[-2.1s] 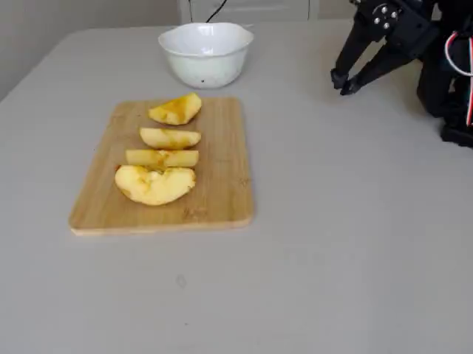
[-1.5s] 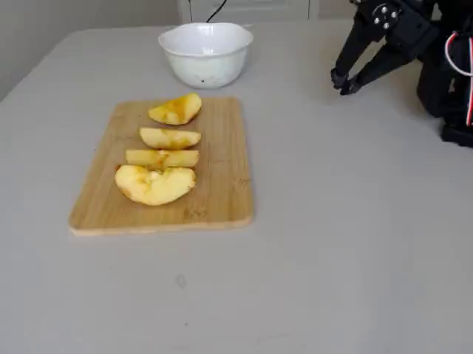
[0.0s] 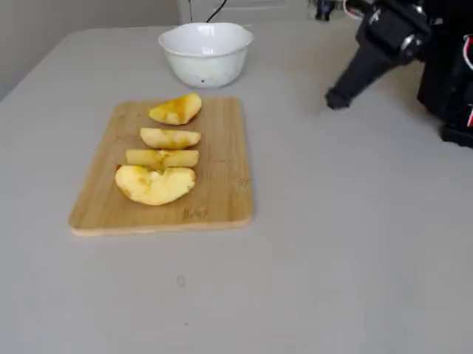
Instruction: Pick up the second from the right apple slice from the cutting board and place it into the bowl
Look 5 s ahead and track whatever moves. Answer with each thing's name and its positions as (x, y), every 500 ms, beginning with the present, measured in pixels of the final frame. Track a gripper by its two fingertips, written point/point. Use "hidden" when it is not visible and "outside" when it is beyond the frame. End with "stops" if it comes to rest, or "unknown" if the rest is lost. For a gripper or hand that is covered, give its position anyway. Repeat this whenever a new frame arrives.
pale yellow apple slice: (170, 138) (170, 138) (170, 138) (171, 136) (172, 105) (165, 3) (208, 5) hidden hidden hidden hidden
black robot gripper: (333, 105)/(338, 105) (260, 120)/(278, 110) (187, 135)/(218, 115) (160, 146)/(191, 127) (175, 117)/(181, 105) (171, 9)/(153, 5) (188, 10)/(215, 13) (153, 8)/(213, 21) outside outside outside

